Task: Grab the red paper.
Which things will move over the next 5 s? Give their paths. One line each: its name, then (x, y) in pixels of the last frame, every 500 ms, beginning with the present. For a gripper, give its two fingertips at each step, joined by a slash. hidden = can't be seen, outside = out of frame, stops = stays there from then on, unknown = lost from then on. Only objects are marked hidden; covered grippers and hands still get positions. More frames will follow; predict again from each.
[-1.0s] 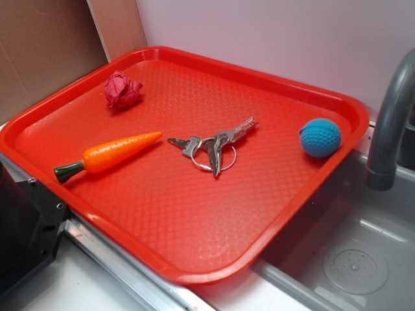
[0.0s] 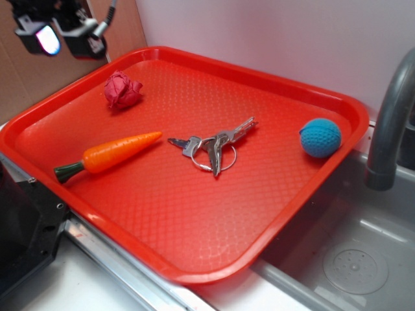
crumpled red paper: (123, 91) (123, 91) (126, 88) (126, 85) (125, 82) (125, 78) stops
robot's right gripper: (53, 53)/(91, 56) (86, 91)/(122, 96) (105, 94)/(140, 102) (99, 108)/(131, 118) (96, 100)/(124, 109) (108, 100)/(120, 104) (112, 102)/(121, 104) (105, 92)/(114, 94) (98, 61)/(116, 63) (104, 55)/(138, 61) (109, 58)/(143, 64)

